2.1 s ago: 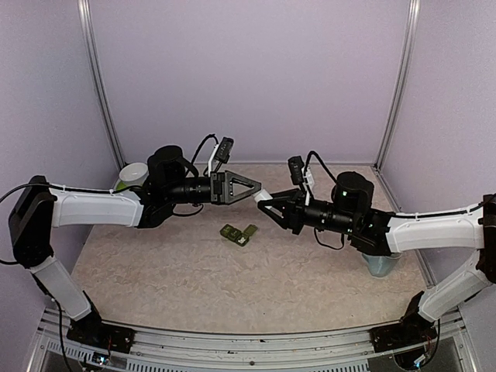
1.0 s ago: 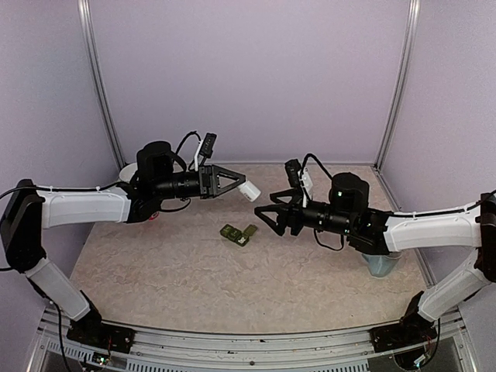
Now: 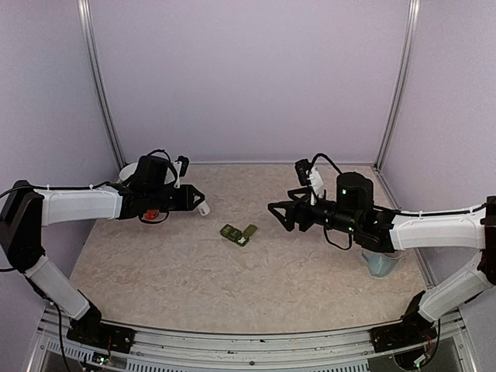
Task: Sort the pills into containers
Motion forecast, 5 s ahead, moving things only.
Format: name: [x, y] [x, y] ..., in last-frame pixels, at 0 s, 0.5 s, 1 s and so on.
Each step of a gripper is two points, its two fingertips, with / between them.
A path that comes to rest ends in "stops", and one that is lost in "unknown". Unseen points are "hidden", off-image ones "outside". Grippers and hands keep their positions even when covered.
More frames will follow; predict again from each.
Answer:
white pill bottle: [202, 206] [191, 214] [183, 215] hidden [179, 210] hidden hidden hidden hidden hidden hidden
robot's left gripper: [195, 198]/[202, 197] [183, 208]/[191, 208] [174, 204]/[182, 204] [168, 203]/[187, 203] [179, 193]/[205, 193] [208, 217]/[228, 219] [219, 225]/[234, 227] [222, 226]/[235, 228] [226, 230]/[239, 232] stops
robot's right gripper: [270, 206]/[289, 194] [270, 209]/[289, 197] [269, 213]/[288, 200] [267, 216]/[286, 204] [260, 215]/[278, 206] [257, 218]/[273, 215] [254, 223]/[269, 222] [251, 224]/[265, 225] stops

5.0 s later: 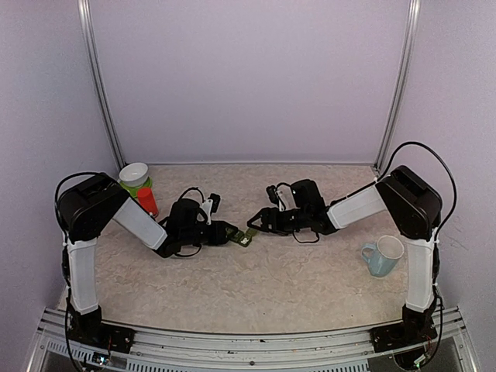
green pill organizer: [239, 236] [239, 236] [239, 236] [239, 236] [239, 236] [239, 236] [238, 236] [238, 236] [238, 236] [232, 237] [193, 250]
robot's left gripper: [227, 230]/[236, 231] [227, 230]/[236, 231] [227, 230]/[236, 231] [227, 230]/[236, 231] [227, 230]/[236, 230] [227, 230]/[236, 230] [226, 229]/[238, 230] [221, 230]/[237, 231] [209, 226]/[231, 231] [194, 218]/[217, 219] [173, 207]/[198, 205]
robot's right gripper: [249, 224]/[262, 227] [247, 225]/[260, 229] [246, 224]/[254, 227] [246, 227]/[251, 230] [241, 231]/[244, 232] [237, 241]/[240, 242] [237, 239]/[242, 239] [242, 224]/[251, 220] [254, 239]/[264, 234] [236, 237]/[245, 233] [200, 261]/[205, 254]

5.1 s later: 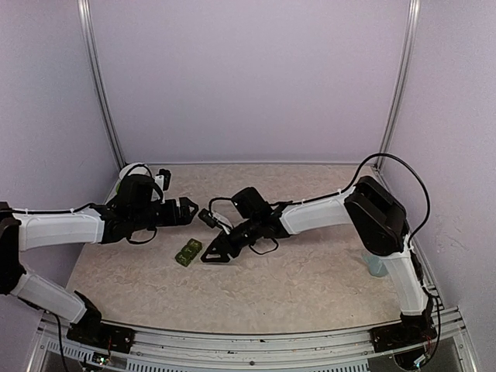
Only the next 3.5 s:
robot's left gripper: [172, 210]/[197, 208] [176, 237]/[204, 242] [177, 250]/[198, 258] [183, 243]/[200, 249] [184, 235]/[201, 240] [178, 202]/[207, 209] [124, 186]/[152, 179] [102, 198]/[127, 187]
robot's right gripper: [204, 259]/[210, 252] [247, 234]/[257, 227] [250, 232]/[260, 225] [250, 231]/[261, 224] [251, 233]/[262, 225] [261, 222]/[280, 212] [319, 187]/[345, 185] [348, 195]/[377, 196]

